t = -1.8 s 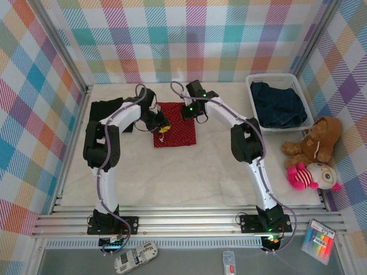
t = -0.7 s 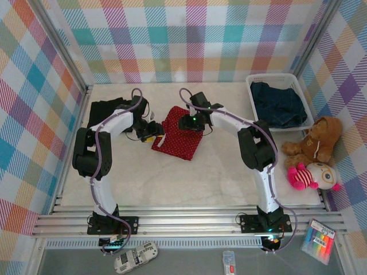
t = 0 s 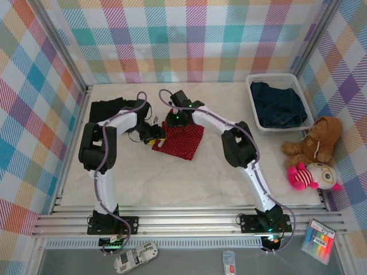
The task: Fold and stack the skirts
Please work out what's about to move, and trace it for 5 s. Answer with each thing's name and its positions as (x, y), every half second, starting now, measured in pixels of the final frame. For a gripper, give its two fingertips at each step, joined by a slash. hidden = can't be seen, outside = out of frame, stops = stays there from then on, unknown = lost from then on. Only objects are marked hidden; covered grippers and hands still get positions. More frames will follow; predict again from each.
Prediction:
robot's left gripper: (156, 142)/(164, 139) (159, 141)/(167, 138) (162, 142)/(171, 139) (160, 143)/(168, 139) (166, 144)/(174, 141) (159, 142)/(165, 140) (165, 145)/(170, 143) (168, 147)/(171, 146) (165, 144)/(166, 143) (153, 145)/(155, 143) (152, 148)/(154, 145)
robot's right gripper: (169, 123)/(176, 123) (170, 120)/(170, 120) (170, 119)/(171, 119) (171, 120)/(172, 120) (170, 119)/(170, 119) (171, 118)/(181, 119) (175, 118)/(192, 120) (175, 118)/(193, 120) (181, 129)/(195, 129) (165, 146)/(173, 143) (170, 149)/(177, 145)

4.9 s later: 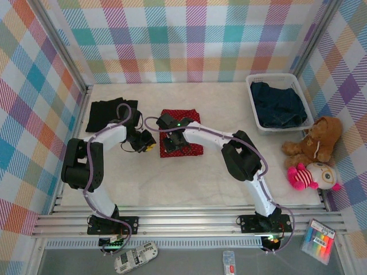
robot's left gripper: (152, 147)/(154, 145) (152, 148)/(156, 144) (153, 147)/(157, 144) (163, 145)/(166, 142) (167, 150)/(170, 147) (169, 148)/(173, 146) (170, 148)/(173, 145) (169, 147)/(173, 143) (162, 144)/(167, 140) (165, 148)/(169, 145) (168, 148)/(172, 144)
robot's right gripper: (170, 148)/(177, 145) (168, 151)/(175, 148) (174, 147)/(174, 147) (174, 144)/(174, 144) (177, 143)/(177, 143) (175, 144)/(175, 144) (170, 145)/(170, 144) (173, 152)/(180, 150) (179, 139)/(187, 139) (180, 144)/(183, 144) (176, 143)/(177, 143)

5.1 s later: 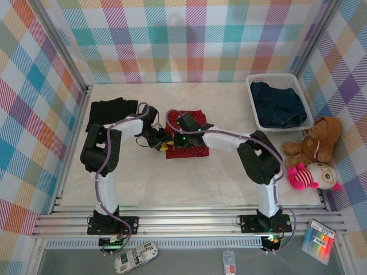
robot's left gripper: (168, 148)/(172, 144) (166, 144)/(170, 140) (168, 147)/(172, 144) (167, 146)/(169, 144) (170, 139)/(170, 139) (172, 143)/(172, 143) (174, 146)/(174, 146) (166, 141)/(168, 139) (169, 132)/(171, 131) (172, 130)/(175, 128) (176, 130)/(179, 128)
robot's right gripper: (176, 142)/(177, 142) (187, 135)/(195, 135) (192, 135)/(209, 139) (189, 139)/(205, 145) stops

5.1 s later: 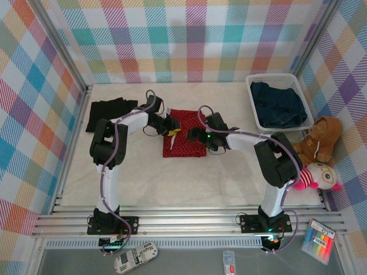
red polka-dot skirt: (185, 134) (185, 135) (185, 135) (182, 135) (174, 137) (170, 138) (171, 139) (173, 142) (175, 144) (176, 142) (168, 132)
robot's left gripper: (177, 132)/(180, 129) (175, 136)/(182, 131) (181, 137)/(184, 134) (173, 130)/(173, 130) (159, 143)/(160, 143) (147, 133)/(159, 128) (173, 151)/(183, 142) (156, 144)/(171, 137) (148, 156)/(158, 147) (156, 152)/(161, 147) (150, 127)/(150, 126)
robot's right gripper: (189, 138)/(204, 144) (189, 138)/(205, 144) (189, 138)/(205, 144) (190, 139)/(205, 145) (190, 140)/(205, 146) (186, 125)/(189, 125) (184, 128)/(185, 128) (186, 146)/(189, 149) (189, 127)/(203, 137) (193, 133)/(208, 143) (199, 127)/(215, 137)

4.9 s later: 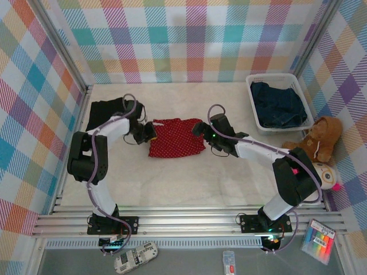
red polka-dot skirt: (176, 138) (147, 116) (119, 111) (115, 116) stops
blue denim skirt: (277, 107) (277, 107) (277, 107) (277, 107) (277, 107) (273, 101) (270, 96) (241, 94) (173, 97) (174, 137) (189, 154)
robot's left gripper: (154, 138)/(155, 138) (131, 108)/(132, 108) (102, 99)/(103, 99) (82, 111)/(96, 111) (87, 108)/(102, 94) (102, 122)/(115, 107) (104, 120)/(116, 105) (107, 119)/(119, 104) (114, 113)/(126, 98) (126, 113)/(139, 99) (130, 137)/(145, 125)
robot's right gripper: (196, 130)/(211, 139) (205, 124)/(220, 134) (206, 127)/(222, 137) (221, 121)/(239, 129) (276, 108)/(296, 116) (284, 120)/(284, 120) (285, 83)/(286, 83) (239, 54)/(240, 54) (185, 57)/(186, 57) (223, 107)/(236, 114) (223, 129)/(236, 137)

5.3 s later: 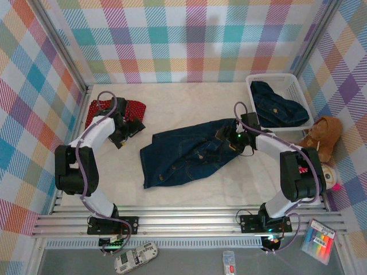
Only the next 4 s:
blue denim skirt: (189, 154) (189, 154) (199, 149) (194, 153) (194, 153) (194, 153) (195, 153) (201, 156) (201, 156)
robot's left gripper: (125, 143)/(141, 130) (124, 146)/(140, 134) (126, 146)/(141, 133) (127, 145)/(143, 132) (128, 145)/(143, 133) (129, 146)/(144, 133) (132, 146)/(147, 134) (141, 151)/(154, 142) (145, 150)/(159, 141)
robot's right gripper: (218, 136)/(229, 145) (209, 140)/(214, 144) (219, 120)/(220, 120) (207, 159)/(208, 158) (214, 148)/(226, 148) (219, 150)/(229, 156) (220, 161)/(220, 161) (226, 168)/(231, 171) (229, 159)/(237, 166)

